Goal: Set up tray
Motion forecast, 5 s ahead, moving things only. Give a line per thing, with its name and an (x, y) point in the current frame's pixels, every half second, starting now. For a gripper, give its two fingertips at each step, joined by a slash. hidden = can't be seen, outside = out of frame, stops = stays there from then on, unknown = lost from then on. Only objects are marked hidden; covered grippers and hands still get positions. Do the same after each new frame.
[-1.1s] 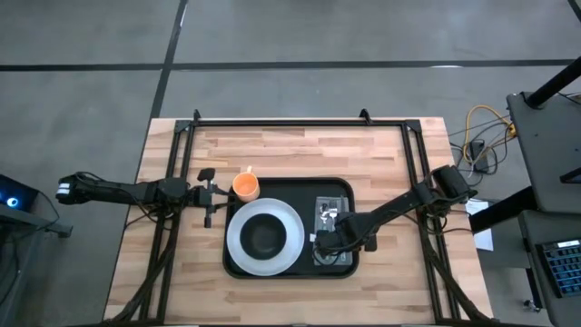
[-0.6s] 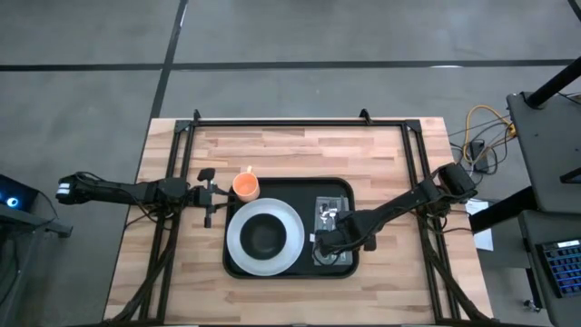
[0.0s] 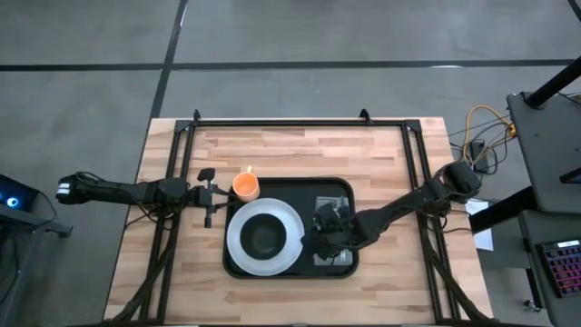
robot's right gripper: (310, 226)/(316, 222) (294, 211)/(297, 205) (311, 199)/(312, 191) (337, 195)/(337, 188) (351, 195)/(351, 187) (354, 192)/(355, 185) (365, 215)/(363, 207) (363, 203)/(363, 195) stops

